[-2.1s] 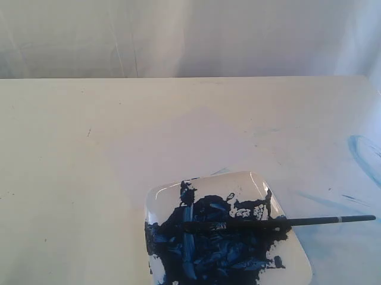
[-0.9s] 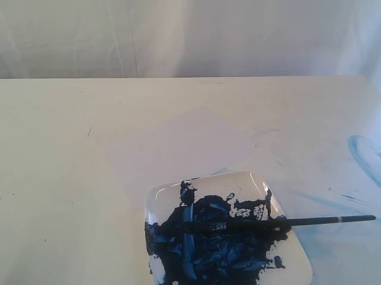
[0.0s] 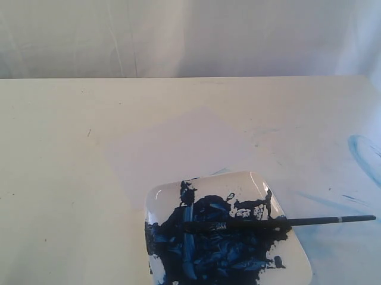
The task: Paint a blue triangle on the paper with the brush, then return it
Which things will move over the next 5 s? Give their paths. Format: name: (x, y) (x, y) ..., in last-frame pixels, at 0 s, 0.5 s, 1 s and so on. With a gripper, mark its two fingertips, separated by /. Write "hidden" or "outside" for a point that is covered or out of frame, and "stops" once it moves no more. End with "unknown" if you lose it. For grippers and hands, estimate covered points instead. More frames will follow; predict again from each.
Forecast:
robot's right gripper: outside (335, 216)/(335, 216) (328, 226)/(331, 230) (316, 209)/(330, 232) (317, 216)/(329, 240) (317, 225)/(329, 248) (309, 209)/(319, 231) (296, 214)/(307, 236) (303, 210)/(313, 231) (305, 207)/(314, 229) (307, 206)/(316, 228)

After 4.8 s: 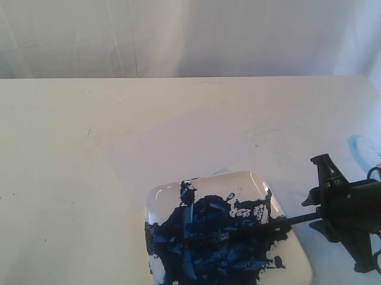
black paintbrush: (277, 224) (277, 224) (279, 224) (283, 171) (288, 117) (283, 80) (261, 62) (239, 89) (262, 124) (287, 151) (291, 158)
robot's right gripper: (307, 206)/(316, 228) (308, 206)/(316, 228) (311, 215)/(314, 223) (333, 118)/(336, 125) (324, 44)/(330, 49) (296, 16)/(304, 17) (258, 7)/(267, 5) (220, 60)/(229, 56) (255, 102)/(264, 101) (280, 127)/(290, 126) (284, 131)/(294, 130)

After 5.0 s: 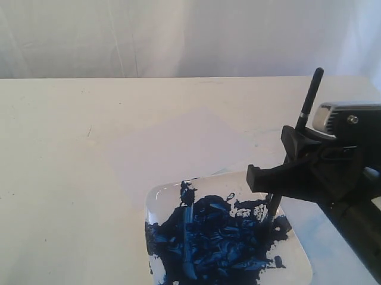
black paintbrush: (291, 158) (292, 152) (292, 148) (288, 153) (265, 176) (249, 176) (250, 172) (252, 176) (257, 176) (257, 180) (257, 126)
robot's right gripper: (284, 131)/(294, 130) (287, 128)/(296, 128) (291, 135)/(301, 135) (280, 127)/(289, 126) (253, 147)/(261, 145) (239, 150)/(248, 149) (242, 144)/(251, 142) (244, 149)/(252, 147) (253, 144)/(262, 143) (249, 152)/(258, 150) (244, 123)/(254, 121)

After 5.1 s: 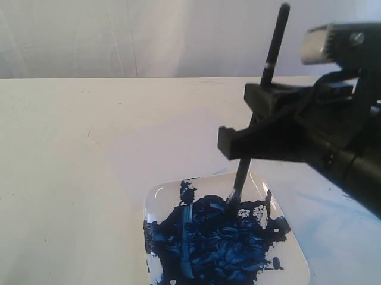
black paintbrush: (258, 112) (290, 66) (258, 57) (226, 48) (194, 39) (211, 37) (212, 38) (193, 44) (176, 60) (155, 66) (149, 68)
robot's left gripper: outside outside outside outside outside (59, 100)/(61, 100) (98, 129)/(100, 130) (116, 130)/(118, 130) (119, 146)/(121, 146) (119, 146)/(120, 146) (116, 138)/(117, 138)
robot's right gripper: (248, 94)/(258, 92) (300, 13)/(311, 12) outside outside outside outside (205, 7)/(209, 5) (177, 13)/(181, 11) (160, 39)/(163, 36) (139, 50)/(142, 46) (136, 52)/(139, 49)

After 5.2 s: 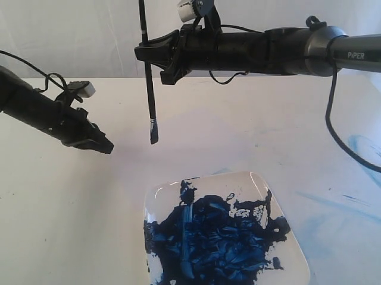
black paintbrush: (148, 69) (149, 68) (148, 67) (145, 69) (149, 73) (165, 70) (180, 66) (170, 64) (159, 61) (151, 58) (175, 56)
robot's left gripper: (117, 126)/(118, 126) (126, 128)/(127, 128) stops
robot's right gripper: (136, 52)/(138, 49) (138, 52)/(141, 49) (138, 57)/(141, 53) (129, 52)/(132, 48) (133, 58)/(136, 55) (143, 57)/(147, 54) (168, 51)/(171, 48) (166, 45)/(169, 42) (151, 27)/(154, 24) (136, 36)/(140, 34) (144, 22)/(150, 20)

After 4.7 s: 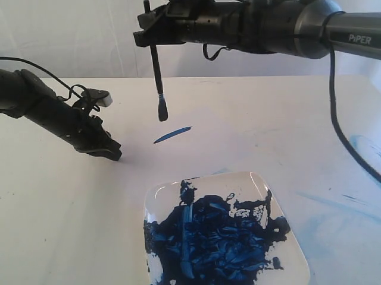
black paintbrush: (155, 58) (193, 54) (209, 57) (201, 65) (193, 74) (188, 78) (187, 78) (188, 79) (192, 81) (197, 83) (223, 85)
robot's right gripper: (138, 22)/(143, 19) (172, 12)/(179, 12) (216, 22)/(222, 25) (192, 46)/(198, 49) (192, 55)/(198, 57) (192, 56)/(198, 58) (190, 57)/(197, 59) (188, 57)/(194, 59) (189, 59)/(195, 61) (201, 61)/(207, 63) (230, 64)/(236, 66)

